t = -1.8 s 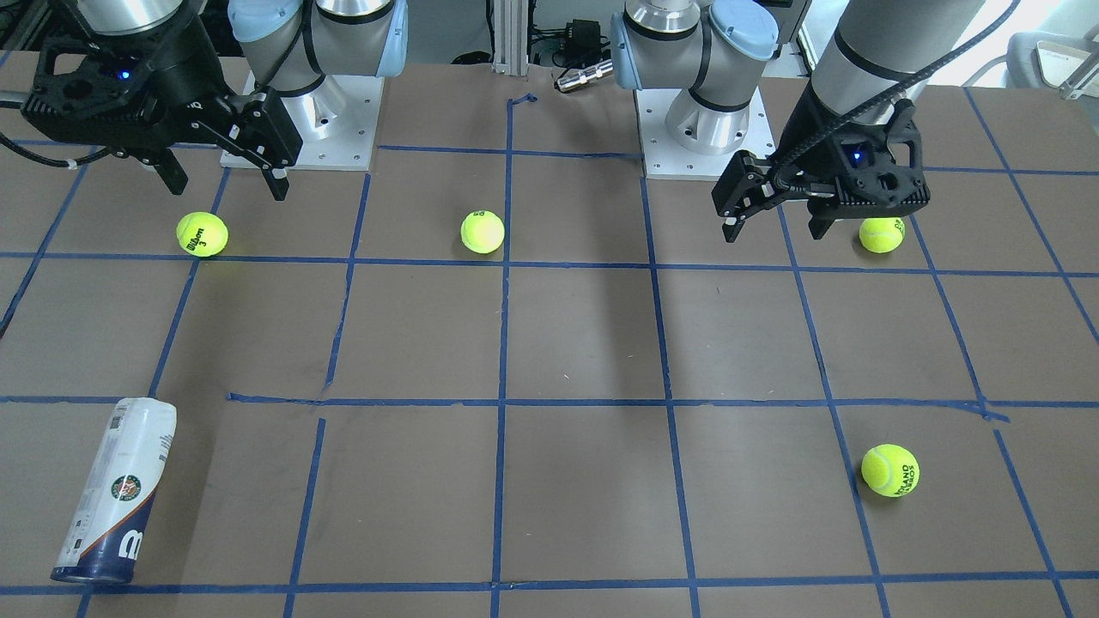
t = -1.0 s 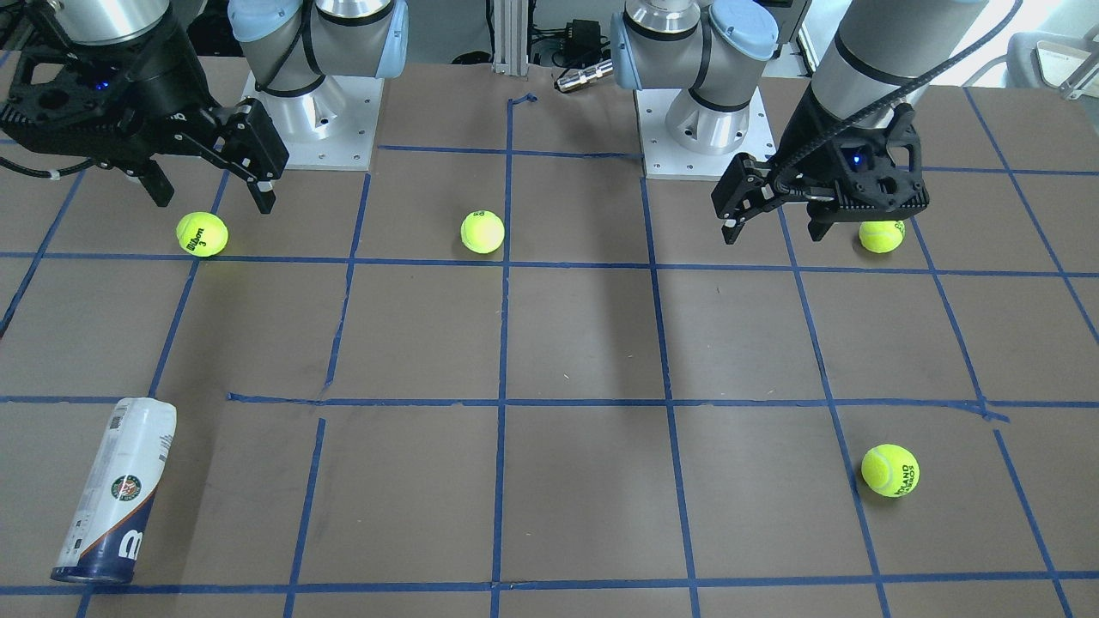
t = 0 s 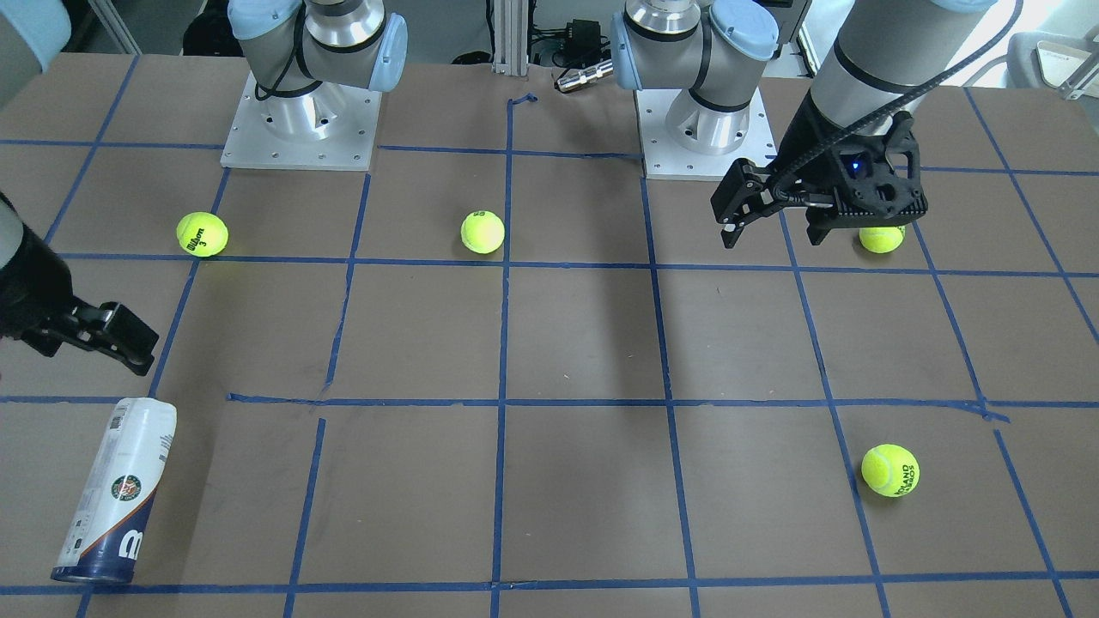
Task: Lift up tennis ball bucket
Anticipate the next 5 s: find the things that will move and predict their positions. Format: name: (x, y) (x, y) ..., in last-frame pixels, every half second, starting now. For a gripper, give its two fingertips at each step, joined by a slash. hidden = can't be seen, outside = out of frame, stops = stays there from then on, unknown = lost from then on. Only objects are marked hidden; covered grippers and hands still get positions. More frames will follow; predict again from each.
robot's right gripper: (145, 369)/(60, 353) (119, 472)/(40, 461) (131, 503)/(57, 493) (146, 508)/(75, 498) (155, 504)/(86, 494) (158, 504)/(89, 495) (162, 505)/(95, 496) stops

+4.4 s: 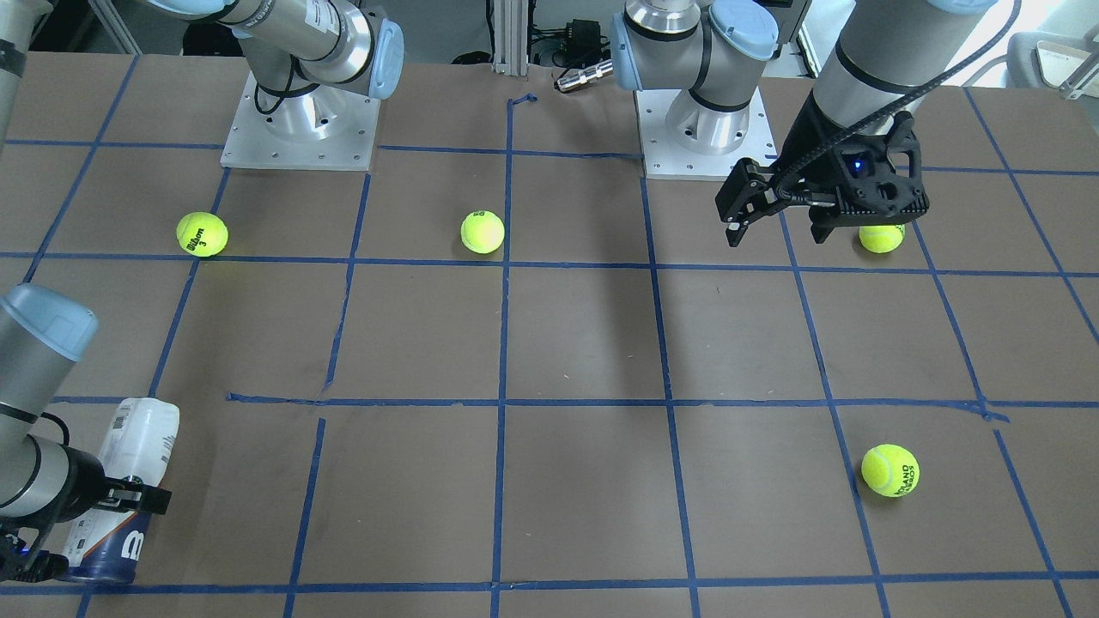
white and blue tennis ball can: (120, 489) (127, 487) (206, 475) (300, 464) (412, 448) (503, 427) (533, 424) (564, 421) (588, 419) stops
robot's left gripper: (811, 238)/(733, 242) (814, 238)/(736, 242) (814, 238)/(736, 243) (831, 241)/(754, 248) (861, 246)/(787, 255) (881, 253)/(807, 260) (882, 253)/(808, 260) (882, 253)/(808, 260) (882, 253)/(807, 260) (880, 254)/(806, 261) (868, 263)/(796, 268)
robot's right gripper: (160, 505)/(108, 498) (157, 503)/(102, 498) (216, 480)/(156, 490) (349, 453)/(295, 484) (443, 430)/(407, 478) (545, 403)/(532, 451) (586, 391)/(589, 439) (588, 391)/(592, 438) (586, 383)/(589, 437) (583, 384)/(582, 442) (546, 387)/(523, 449)

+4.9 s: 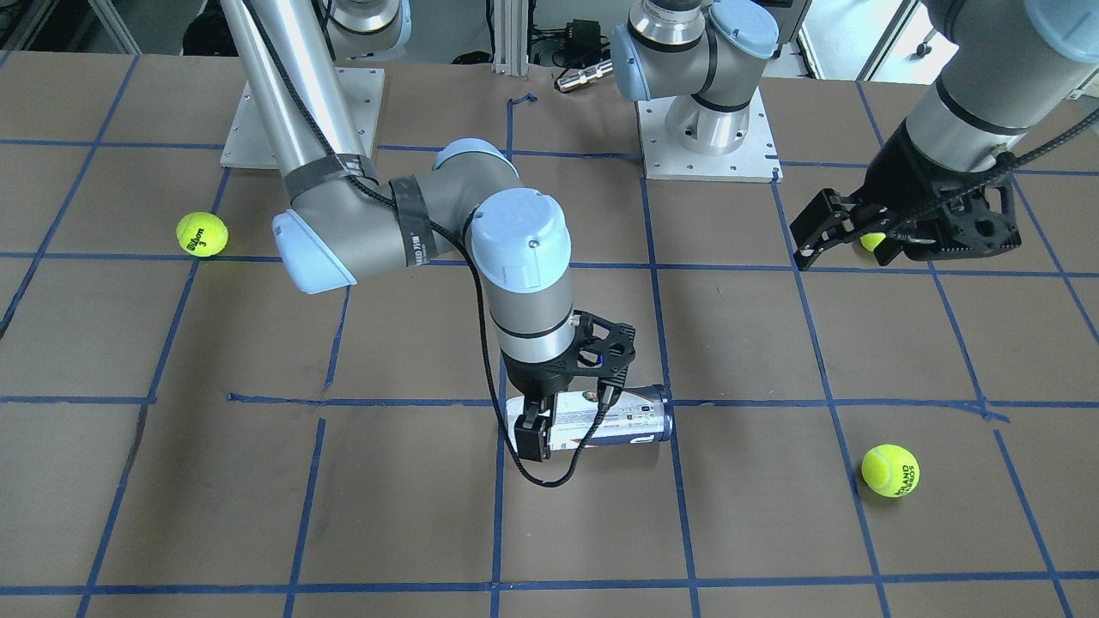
white and blue tennis ball can: (589, 419) (589, 419) (589, 419) (589, 419) (589, 419) (589, 419) (589, 419) (588, 423) (586, 427) (603, 435) (649, 451)
robot's left gripper: (874, 260)/(801, 265) (841, 278)/(773, 281) (778, 333)/(719, 331) (731, 383)/(681, 378) (702, 412)/(658, 406) (677, 414)/(634, 408) (663, 410)/(620, 404) (655, 410)/(615, 404) (639, 411)/(626, 410) (655, 427)/(643, 428) (667, 438)/(667, 438)
robot's right gripper: (560, 387)/(543, 449) (493, 376)/(454, 440) (402, 341)/(334, 397) (358, 287)/(270, 323) (331, 231)/(235, 253) (321, 221)/(224, 238) (295, 223)/(199, 235) (283, 225)/(187, 234) stops

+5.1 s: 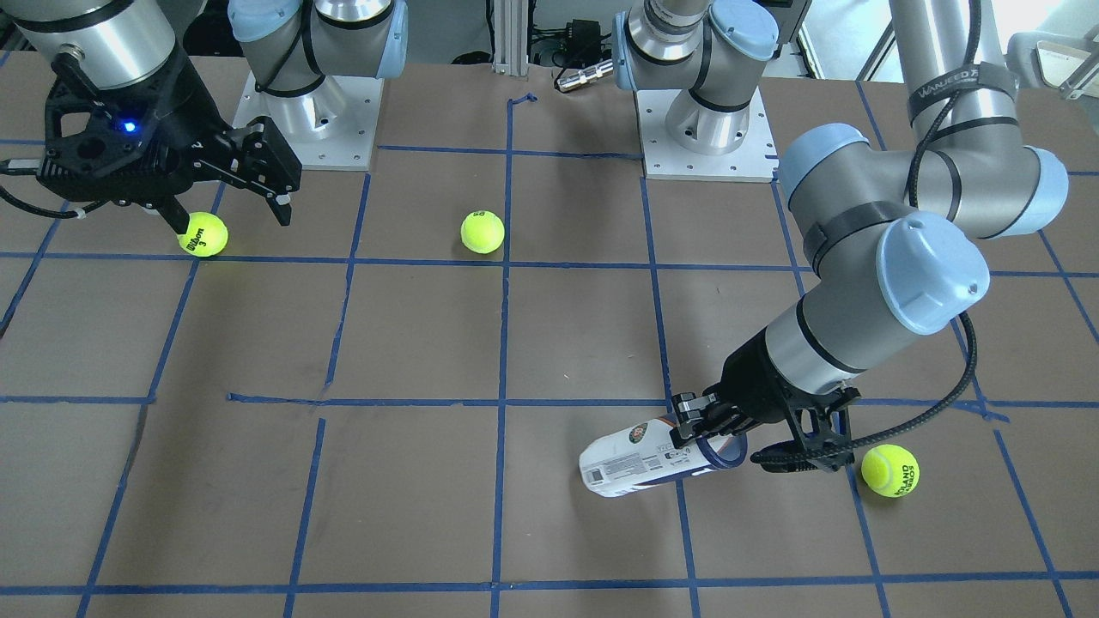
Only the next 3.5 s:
robot's left gripper: (676, 441)/(676, 441) (666, 441)/(666, 441) (633, 446)/(633, 446) (618, 446)/(618, 446) (644, 434)/(592, 436) (681, 393)/(595, 394) (796, 353)/(706, 352) (833, 305)/(748, 305)

